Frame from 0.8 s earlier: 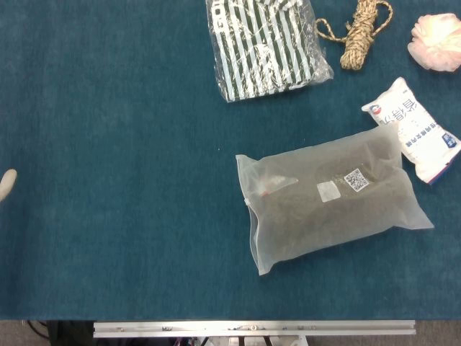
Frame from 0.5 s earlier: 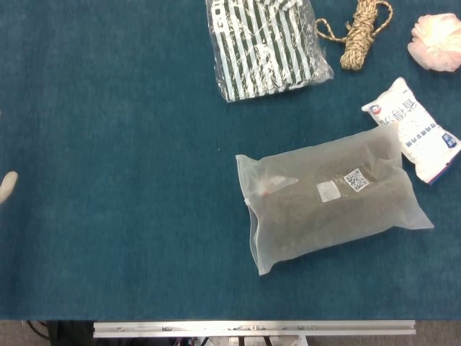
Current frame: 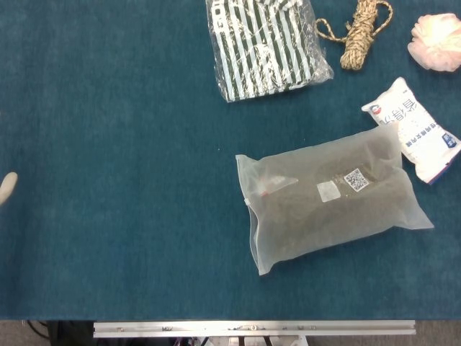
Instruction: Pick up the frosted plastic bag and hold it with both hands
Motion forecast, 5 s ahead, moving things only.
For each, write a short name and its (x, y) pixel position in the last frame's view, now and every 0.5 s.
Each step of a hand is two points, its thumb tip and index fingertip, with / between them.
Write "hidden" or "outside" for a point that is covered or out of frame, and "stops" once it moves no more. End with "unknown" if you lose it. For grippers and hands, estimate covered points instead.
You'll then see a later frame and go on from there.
frosted plastic bag: (326, 197) (326, 197) (326, 197) (315, 191) (299, 178) (308, 164) (286, 136) (248, 122) (207, 116) (180, 117) (168, 122)
left robot hand: (14, 174)/(0, 114) (9, 179)/(0, 118) (4, 183)/(0, 121) (1, 185)/(0, 121) (1, 185)/(0, 121) (14, 170)/(3, 107) (49, 168)/(44, 93) (76, 171)/(76, 91) (99, 167)/(101, 86) (121, 163)/(121, 80) (122, 155)/(136, 95)
right robot hand: outside outside (399, 232)/(374, 167) (377, 211)/(354, 157) (360, 180)/(349, 161) (371, 160)/(362, 141) (349, 132)/(340, 109) (315, 115)/(305, 89) (278, 108)/(268, 83) (248, 108)/(238, 82) (232, 112)/(220, 86)

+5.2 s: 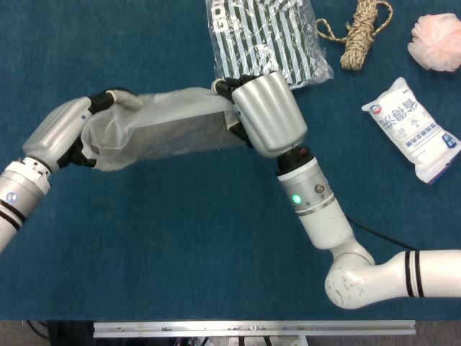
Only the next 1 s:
frosted plastic bag: (166, 125) (166, 132) (140, 121)
left robot hand: (117, 149)/(140, 105) (107, 145)/(121, 112) (83, 141)/(95, 106)
right robot hand: (228, 114)/(216, 88) (233, 120)/(221, 97) (252, 131)/(235, 58)

